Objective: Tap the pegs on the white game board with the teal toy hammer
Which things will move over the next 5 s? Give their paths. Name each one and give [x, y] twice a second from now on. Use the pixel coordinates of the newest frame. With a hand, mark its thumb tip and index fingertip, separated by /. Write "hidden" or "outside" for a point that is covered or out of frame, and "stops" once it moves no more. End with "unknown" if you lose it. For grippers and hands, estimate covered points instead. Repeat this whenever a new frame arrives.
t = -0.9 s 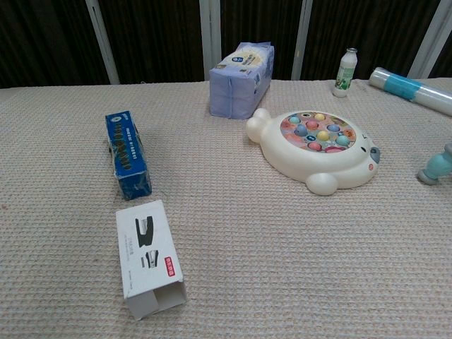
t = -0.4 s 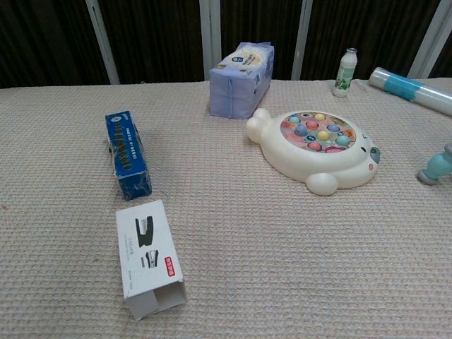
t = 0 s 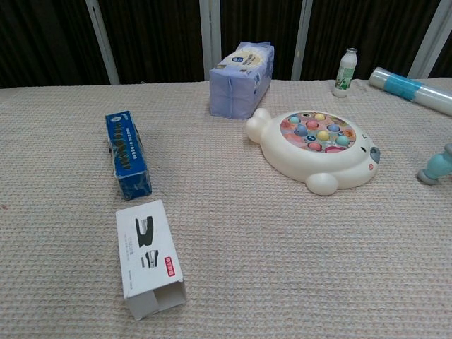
teal toy hammer: [446, 165] [446, 165] [446, 165] [446, 165] [446, 165] [446, 164] [445, 160] [442, 129] [389, 100] [359, 112] [362, 119]
right robot hand: outside outside [451, 166]/[438, 135] [451, 173]/[442, 153] [451, 173]/[446, 155] [449, 173]/[449, 157] [449, 170]/[449, 155] [444, 141]/[448, 126] [392, 108]/[391, 95] [361, 117]/[357, 106] [363, 123]/[360, 113]

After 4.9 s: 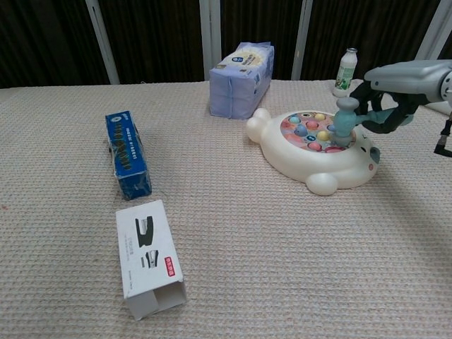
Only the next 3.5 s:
teal toy hammer: [362, 120] [362, 116] [363, 116] [386, 113] [417, 128] [436, 153] [442, 162] [444, 162]
right robot hand: [363, 124]/[360, 114] [363, 120]/[360, 111] [364, 120]/[361, 111] [388, 119]/[385, 108] [421, 135]/[418, 123] [443, 160]/[438, 147] [447, 170]/[440, 152] [450, 168]/[431, 140]

